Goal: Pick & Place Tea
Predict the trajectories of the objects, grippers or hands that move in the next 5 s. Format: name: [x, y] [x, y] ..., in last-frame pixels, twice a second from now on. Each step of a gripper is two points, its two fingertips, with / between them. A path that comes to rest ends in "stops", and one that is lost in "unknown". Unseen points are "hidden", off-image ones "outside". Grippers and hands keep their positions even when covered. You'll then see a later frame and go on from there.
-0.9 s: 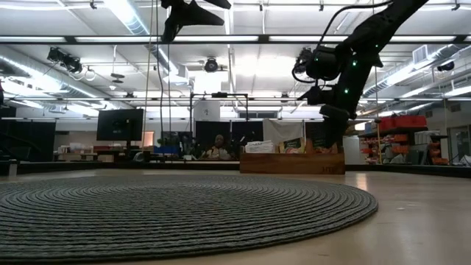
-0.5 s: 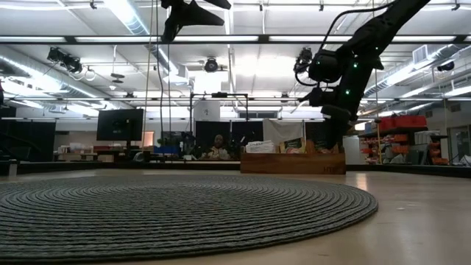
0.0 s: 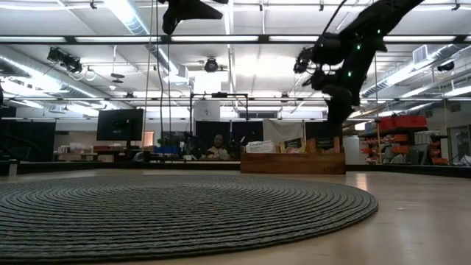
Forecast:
robot's left gripper: [222, 17]/[228, 3] [214, 21]/[216, 17] [180, 5]/[180, 5] [141, 6]/[141, 6] [122, 14]/[122, 14] [121, 48]/[121, 48] [120, 67]/[120, 67] [123, 73]/[122, 72] stops
robot's right gripper: [328, 133]/[331, 133] [318, 63]/[319, 68] [285, 27]/[285, 27] [274, 30]/[274, 30] [280, 41]/[280, 41] [285, 47]/[285, 48] [303, 65]/[304, 67] [294, 50]/[294, 51] [313, 31]/[313, 31] outside/[344, 0] outside

